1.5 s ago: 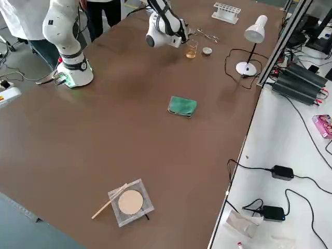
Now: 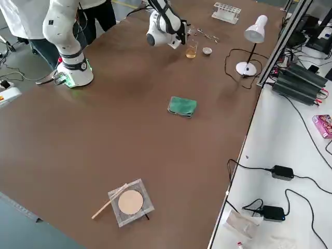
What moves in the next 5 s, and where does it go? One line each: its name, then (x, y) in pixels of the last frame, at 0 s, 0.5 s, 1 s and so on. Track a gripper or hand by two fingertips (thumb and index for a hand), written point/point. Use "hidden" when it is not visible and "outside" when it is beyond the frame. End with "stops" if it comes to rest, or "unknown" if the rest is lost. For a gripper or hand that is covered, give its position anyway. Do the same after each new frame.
human hand on the right: outside outside outside outside outside outside outside outside (90, 8)/(93, 12) (98, 6)/(101, 10) outside
robot's left gripper: outside outside outside outside outside (228, 0)/(231, 0) (228, 1)/(230, 2) (228, 3)/(230, 3) (228, 3)/(230, 3) (226, 2)/(233, 3) outside

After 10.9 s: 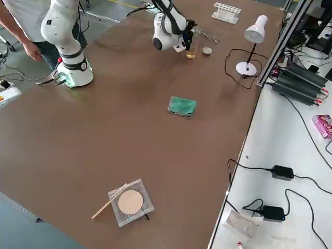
clear glass beaker: (195, 33) (195, 34) (195, 34) (195, 35) (196, 35) (198, 35) (192, 43) (187, 51) (178, 61) (166, 74) (155, 87)
human hand on the left: (41, 56)/(40, 61) (43, 51)/(41, 56) (44, 46)/(42, 51) (45, 42)/(43, 47) outside outside outside outside outside outside outside
robot's right gripper: (193, 33)/(195, 25) (194, 36)/(195, 27) (194, 37)/(194, 28) (194, 40)/(194, 31) (197, 35)/(196, 25) (199, 38)/(196, 29) (194, 47)/(190, 39) (189, 56)/(184, 48) (182, 67)/(176, 60) (172, 79)/(165, 73) (160, 91)/(153, 86)

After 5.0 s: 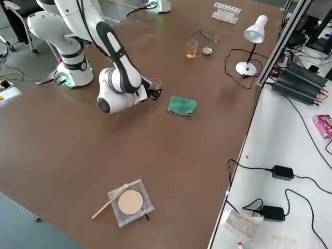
clear glass beaker: (155, 87) (150, 94) (146, 97) (143, 99) (142, 101) stops
robot's right gripper: (160, 91)/(153, 86) (155, 99)/(148, 94) (153, 99)/(145, 95) (149, 102)/(141, 98) (148, 103)/(140, 99) (147, 104)/(139, 99) (146, 104)/(139, 99) (147, 104)/(138, 99) (147, 104)/(137, 98) stops

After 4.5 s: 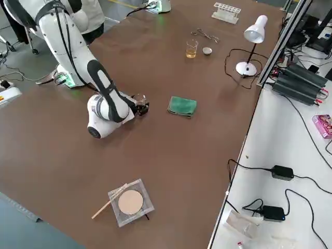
robot's right gripper: (148, 104)/(135, 97) (148, 103)/(135, 97) (147, 103)/(134, 96) (148, 101)/(134, 94) (148, 98)/(134, 92) (149, 96)/(135, 90) (152, 90)/(137, 83) (160, 82)/(146, 71) (167, 73)/(155, 60) (174, 63)/(163, 48) (182, 53)/(175, 36)

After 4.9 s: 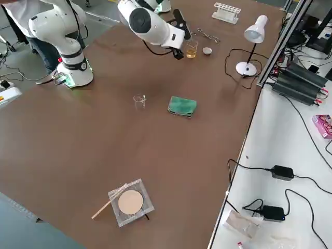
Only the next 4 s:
robot's right gripper: (181, 54)/(173, 37) (182, 51)/(179, 33) (176, 51)/(177, 34) (171, 40)/(176, 26) (166, 29)/(173, 15) (161, 26)/(170, 13) (163, 37)/(172, 24) (164, 35)/(173, 22) (164, 31)/(174, 19)

